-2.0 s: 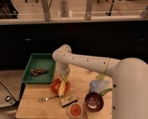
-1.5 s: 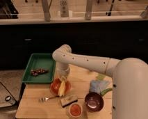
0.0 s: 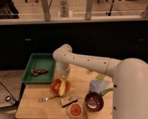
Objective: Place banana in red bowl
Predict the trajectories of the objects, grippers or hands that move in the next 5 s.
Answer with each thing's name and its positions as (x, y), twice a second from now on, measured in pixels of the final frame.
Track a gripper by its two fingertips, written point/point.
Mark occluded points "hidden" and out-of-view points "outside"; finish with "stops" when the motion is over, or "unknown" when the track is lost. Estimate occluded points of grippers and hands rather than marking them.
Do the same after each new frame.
robot's right gripper: (65, 81)/(63, 81) (65, 81)/(62, 81) (69, 81)/(57, 81) (71, 81)/(55, 80) stops

